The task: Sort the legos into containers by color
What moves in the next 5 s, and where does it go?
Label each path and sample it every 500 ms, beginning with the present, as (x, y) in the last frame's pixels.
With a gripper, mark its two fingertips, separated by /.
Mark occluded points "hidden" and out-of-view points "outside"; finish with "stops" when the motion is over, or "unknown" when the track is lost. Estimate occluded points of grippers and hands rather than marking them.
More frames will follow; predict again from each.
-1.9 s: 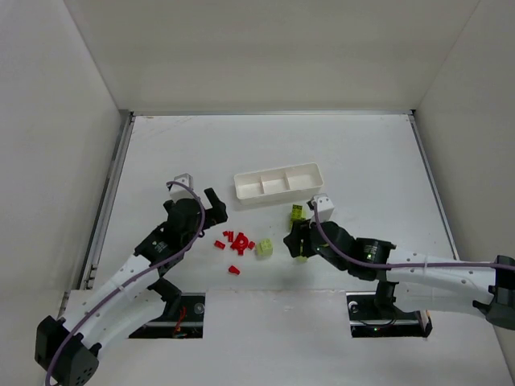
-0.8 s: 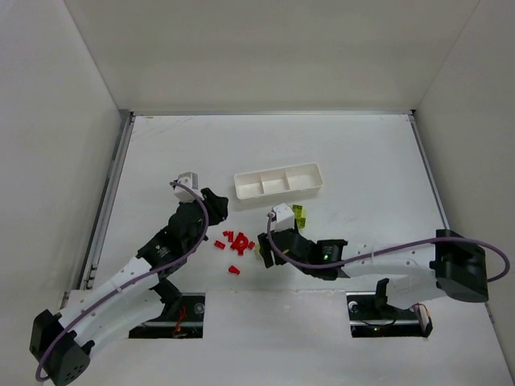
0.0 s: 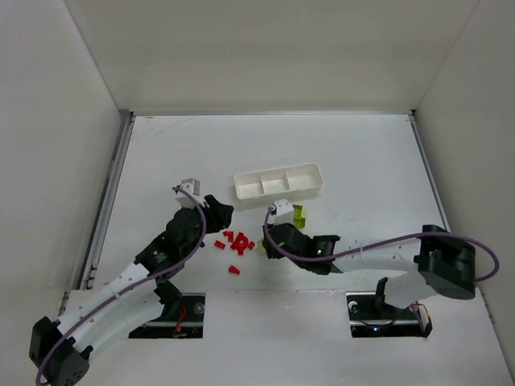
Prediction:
small light green lego brick: hidden (291, 192) (286, 187) (282, 184) (280, 184) (291, 186) (291, 191) hidden hidden hidden (279, 185)
light green lego brick: (265, 246) (283, 196) (279, 190) (275, 187) (274, 186) (253, 184) (247, 195) (243, 213) (246, 214) (251, 205) (260, 202)
small light green lego brick: (262, 249) (279, 196) (273, 190) (268, 187) (267, 185) (246, 181) (240, 193) (237, 210) (239, 211) (244, 203) (255, 199)
robot's left gripper: (219, 208)/(231, 206) (238, 194)/(247, 191) (257, 193)/(261, 189) (263, 192)/(265, 188) (265, 189)/(266, 186) (246, 188)/(247, 185) (239, 198)/(241, 195) (233, 214)/(236, 211) (236, 217)/(240, 214) (241, 207)/(244, 203) (254, 200)/(257, 197)
robot's right gripper: (264, 241)/(273, 238) (289, 194)/(294, 196) (283, 187)/(285, 190) (281, 186)/(282, 189) (278, 185)/(278, 189) (287, 190)/(286, 194) (285, 189)/(289, 192) (267, 189)/(274, 191) (266, 179)/(276, 181) (274, 181)/(289, 182) (262, 197)/(274, 199)

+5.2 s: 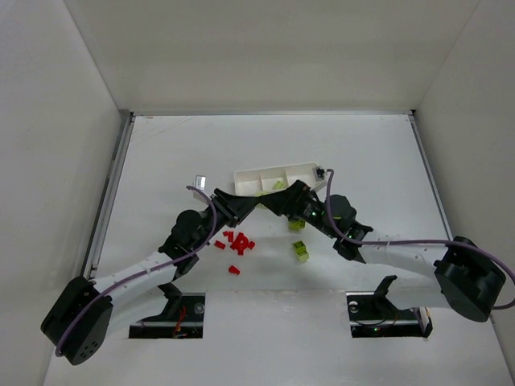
light green lego brick: (264, 200) (265, 200) (265, 199) (266, 203) (269, 205) (274, 197) (277, 188) (281, 180) (281, 179) hidden (281, 179)
small light green lego brick: (259, 197) (260, 196) (259, 195) hidden (253, 197) (253, 190) (258, 185) (263, 179) hidden hidden (270, 181)
robot's left gripper: (257, 201)/(259, 197) (257, 200)/(259, 197) (255, 199)/(258, 196) (258, 202)/(261, 199) (250, 199)/(253, 197) (238, 198)/(241, 195) (243, 196)/(248, 193) (258, 181)/(265, 179) (270, 177)/(278, 177) (268, 177)/(281, 177) (254, 201)/(263, 201)
robot's right gripper: (258, 198)/(268, 201) (263, 198)/(267, 202) (266, 195)/(272, 201) (261, 196)/(265, 200) (265, 196)/(268, 200) (272, 169)/(282, 173) (270, 172)/(286, 175) (309, 177)/(313, 178) (313, 187)/(322, 189) (309, 192)/(317, 192) (289, 233)/(304, 229)

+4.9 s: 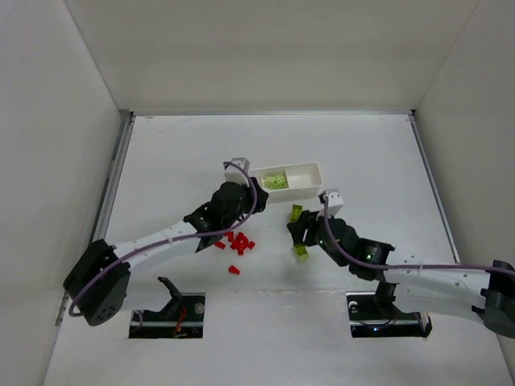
small olive green lego brick: (299, 248) hidden hidden (295, 235) (282, 190) (268, 183) (269, 179) (283, 173) (296, 167) hidden (303, 183)
light green lego brick: (303, 257) hidden hidden (295, 242) (281, 199) (266, 193) (260, 192) (255, 191) (251, 191) (253, 198) (268, 186)
robot's left gripper: (257, 193)/(267, 193) (254, 209)/(263, 209) (253, 213)/(261, 213) (254, 212)/(264, 211) (257, 198)/(264, 194) (260, 192)/(264, 187) (257, 187)/(259, 184) (239, 180)/(240, 177) (246, 191)/(251, 189) (248, 200)/(254, 199) (262, 188)/(270, 188)
robot's right gripper: (289, 223)/(303, 221) (293, 247)/(307, 243) (293, 247)/(304, 245) (293, 233)/(302, 232) (283, 188)/(288, 191) (268, 182)/(269, 187) (264, 181)/(263, 186) (283, 176)/(281, 181) (297, 166)/(303, 169) (300, 174)/(308, 176) (309, 174)/(319, 177)

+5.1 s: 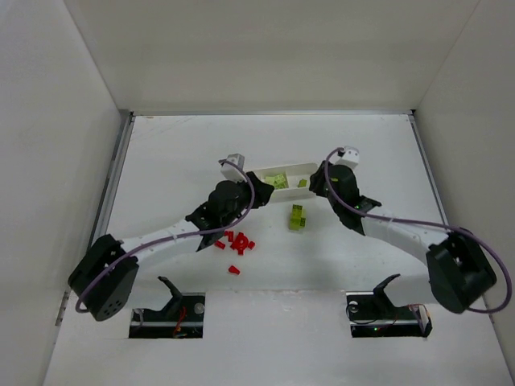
olive green lego brick: (297, 212) hidden hidden hidden hidden (297, 192) (283, 182) (278, 179) (275, 182) (272, 185) (282, 181)
small olive green lego brick: (301, 222) hidden hidden hidden hidden (292, 201) (276, 192) (271, 190) (268, 193) (265, 196) (261, 197)
small light green lego brick: (303, 214) hidden hidden hidden hidden (290, 188) (273, 178) (270, 176) (266, 179) (263, 181) (259, 183)
long olive green lego brick: (295, 221) (295, 221) (295, 221) (294, 221) (292, 212) (287, 196) (268, 186) (264, 184) (261, 187) (257, 190) (254, 192)
robot's left gripper: (264, 187)/(272, 186) (272, 175)/(281, 175) (267, 175)/(281, 175) (254, 179)/(266, 178) (246, 199)/(257, 197) (250, 197)/(259, 193) (255, 195)/(259, 189) (256, 192)/(259, 187) (258, 190)/(261, 184) (258, 188)/(260, 185) (254, 189)/(256, 186)
robot's right gripper: (312, 176)/(320, 178) (312, 201)/(324, 203) (291, 214)/(308, 213) (288, 211)/(303, 210) (293, 212)/(302, 212) (298, 189)/(303, 191) (281, 179)/(283, 182) (279, 180)/(280, 183) (274, 183)/(274, 187) (271, 184)/(271, 188) (277, 186)/(277, 189)

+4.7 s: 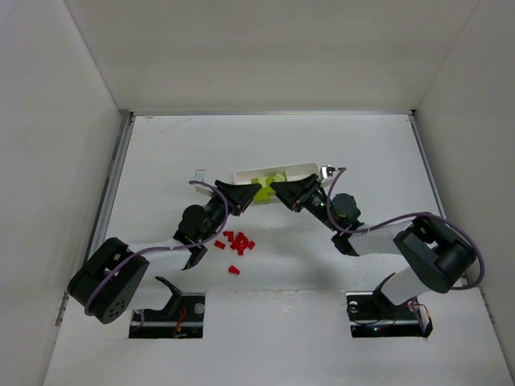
olive green lego brick: (271, 186) (288, 179) (301, 171) (302, 171) (299, 179) stops
small olive green lego brick: (264, 196) (259, 198) (259, 201) (268, 206) (270, 204) (273, 204) (278, 208) (279, 208) (279, 209) (277, 208) (286, 203)
small light green lego brick: (262, 182) (258, 184) (259, 188) (270, 192) (272, 189) (274, 189) (280, 194) (281, 193) (281, 193) (280, 192) (272, 188)
long olive green lego brick: (257, 191) (252, 192) (253, 196) (263, 199) (264, 197) (266, 197) (272, 200) (273, 199) (272, 199) (271, 198) (265, 195)
robot's left gripper: (258, 188)/(260, 184) (247, 188)/(249, 184) (252, 193)/(254, 190) (262, 196)/(264, 193) (265, 193)/(265, 188) (269, 195)/(269, 190) (274, 198)/(275, 194) (276, 197)/(277, 193) (275, 196)/(276, 192) (274, 195)/(275, 191) (265, 193)/(266, 189)
robot's right gripper: (271, 184)/(271, 188) (285, 181)/(285, 184) (300, 165)/(305, 169) (301, 167)/(312, 171) (299, 184)/(311, 184) (283, 208)/(296, 209) (274, 207)/(281, 213) (279, 202)/(283, 207) (279, 202)/(281, 207) (276, 202)/(277, 207) (285, 199)/(286, 204)

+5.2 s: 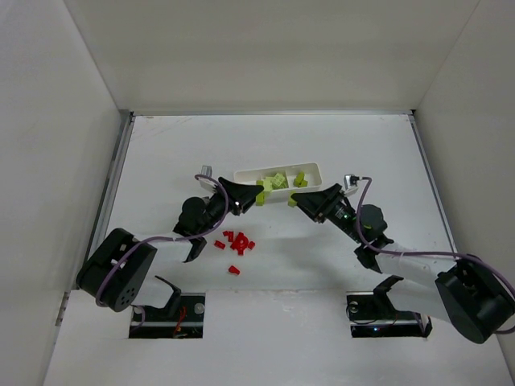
small olive green lego brick: (293, 200) (306, 173) (304, 179) (295, 183) (295, 183) (295, 183) (295, 183) hidden hidden hidden hidden
small light green lego brick: (267, 186) (263, 190) (266, 192) (271, 188) (284, 202) (286, 205) (286, 205) (283, 193) (272, 179) (267, 176) (268, 181)
long olive green lego brick: (260, 193) (256, 197) (259, 199) (264, 196) (276, 207) (277, 210) (274, 209) (261, 202) (248, 194) (243, 194) (244, 197)
robot's left gripper: (261, 190)/(262, 186) (257, 194)/(258, 191) (260, 197)/(261, 193) (267, 194)/(266, 189) (280, 207)/(280, 200) (282, 211)/(281, 204) (280, 209)/(279, 202) (262, 200)/(260, 194) (248, 189)/(248, 184) (244, 192)/(245, 188) (246, 195)/(247, 191)
robot's right gripper: (293, 194)/(294, 199) (306, 170)/(315, 175) (300, 171)/(317, 176) (290, 189)/(304, 184) (279, 217)/(291, 203) (282, 214)/(291, 204) (281, 212)/(288, 206) (286, 198)/(293, 194) (267, 173)/(275, 171) (266, 175)/(274, 173) (268, 177)/(277, 175)

